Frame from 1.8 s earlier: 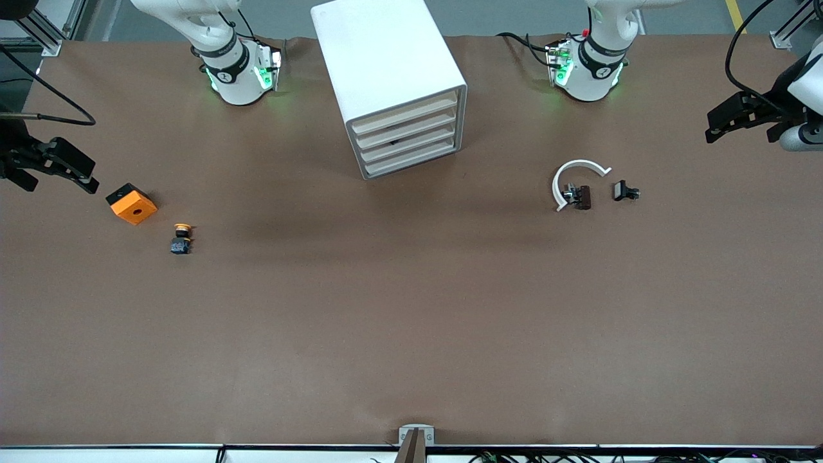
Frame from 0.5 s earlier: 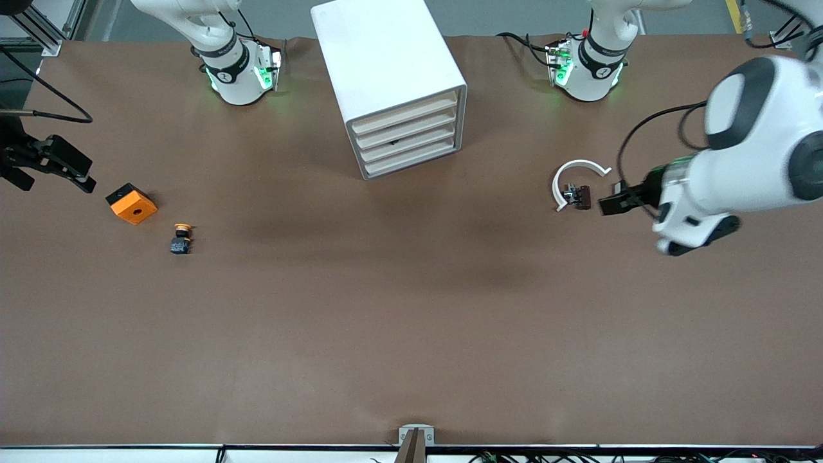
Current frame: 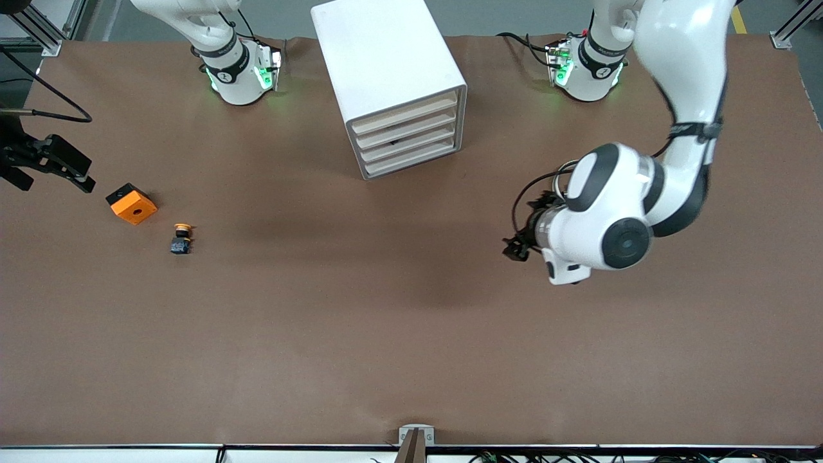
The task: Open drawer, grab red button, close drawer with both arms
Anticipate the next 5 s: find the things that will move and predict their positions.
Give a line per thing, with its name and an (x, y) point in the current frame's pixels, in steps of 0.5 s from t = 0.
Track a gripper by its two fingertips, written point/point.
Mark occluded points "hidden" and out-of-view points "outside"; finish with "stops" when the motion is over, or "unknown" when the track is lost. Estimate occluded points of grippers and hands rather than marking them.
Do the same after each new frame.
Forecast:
white drawer: (403, 121) (403, 121) (403, 121) (403, 121) (403, 121) (403, 121) (403, 121) (404, 124) (411, 137) (415, 146) (417, 150)
red button with black base: hidden hidden hidden hidden hidden hidden hidden hidden (411, 140) (417, 154) (419, 159)
robot's left gripper: (507, 239)/(530, 205) (463, 229)/(470, 194) (422, 198)/(425, 165) (416, 171)/(416, 141) (413, 163)/(409, 136) (411, 155)/(407, 132) (404, 137)/(402, 122) (408, 139)/(407, 135) (419, 161)/(418, 157) (427, 181)/(426, 176) (442, 211)/(441, 184)
robot's right gripper: (33, 186)/(90, 189) (32, 187)/(90, 189) (46, 188)/(103, 189) (89, 206)/(144, 202) (120, 215)/(173, 216) (177, 198)/(226, 205) (236, 177)/(279, 194) (285, 164)/(323, 187) (327, 156)/(362, 181) (372, 148)/(404, 173) (390, 157)/(418, 181)

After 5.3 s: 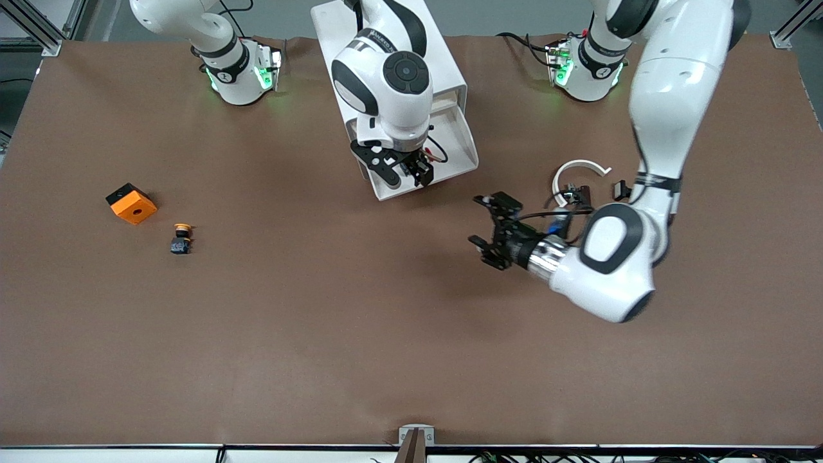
white drawer: (417, 150) (417, 150) (417, 150) (417, 150) (417, 150) (417, 150) (417, 150) (417, 150) (416, 150) (415, 149) (406, 129)
red button with black base: (419, 159) (419, 159) (419, 159) (417, 160) (360, 174) (247, 200) (199, 231) (204, 242) (211, 242) stops
robot's left gripper: (470, 235)/(475, 199) (511, 247)/(520, 207) (544, 262)/(561, 224) (552, 263)/(580, 231) (551, 259)/(583, 231) (543, 255)/(579, 233) (499, 249)/(536, 233) (462, 225)/(499, 216) (442, 203)/(477, 197) (429, 189)/(463, 183) (406, 164)/(439, 158)
robot's right gripper: (389, 158)/(416, 182) (391, 157)/(417, 180) (401, 160)/(418, 176) (403, 163)/(415, 174) (358, 169)/(372, 180) (228, 214)/(247, 217) (182, 254)/(201, 252) (199, 262)/(215, 260) (203, 253)/(218, 251) stops

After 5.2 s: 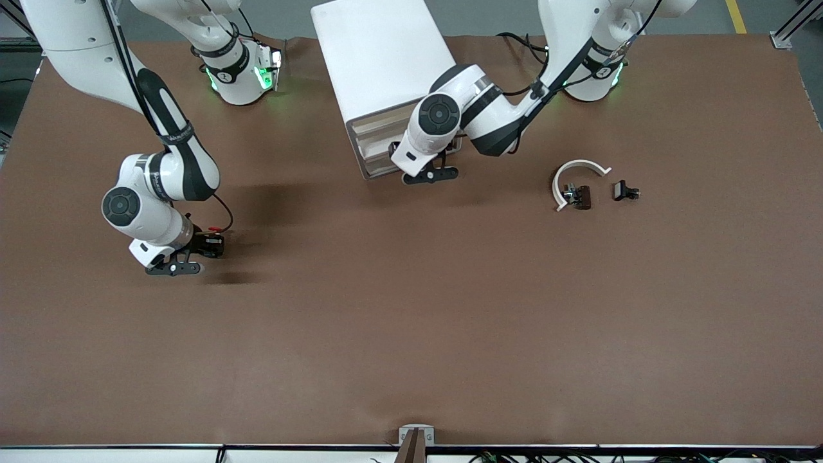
robot's left gripper: (400, 154)/(433, 149) (394, 144)/(427, 139) (413, 195)/(446, 183) (480, 259)/(514, 245) (565, 266)/(604, 250) (663, 243)/(711, 230) (707, 191)/(764, 184) (690, 177)/(747, 172) (687, 173)/(742, 166) (691, 166)/(745, 157) (694, 158)/(749, 152)
robot's right gripper: (204, 252)/(218, 251) (194, 251)/(224, 250) (167, 236)/(204, 234) (123, 211)/(167, 210) (84, 198)/(134, 198) (64, 187)/(116, 187) (58, 184)/(112, 184) (49, 183)/(104, 183) stops

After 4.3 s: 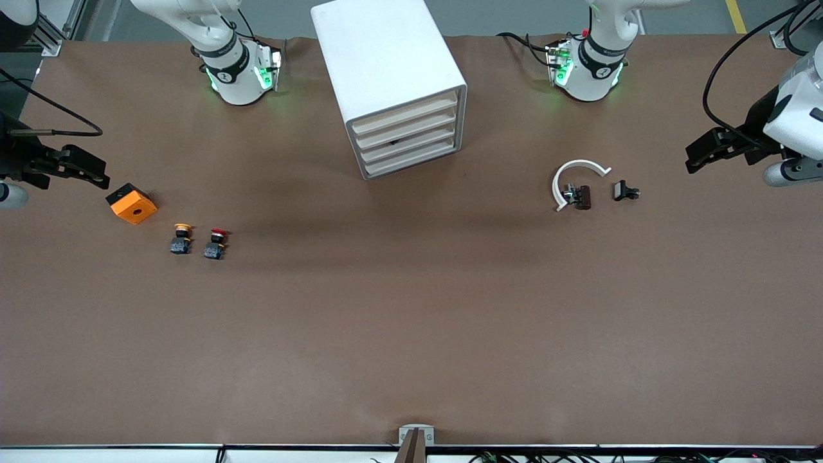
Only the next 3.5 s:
robot's left gripper: (689, 169)/(744, 161) (693, 161)/(748, 154) (682, 154)/(737, 150) (675, 157)/(730, 154) (670, 156)/(724, 154) (673, 157)/(727, 154) (684, 158)/(738, 154) (693, 158)/(747, 153)

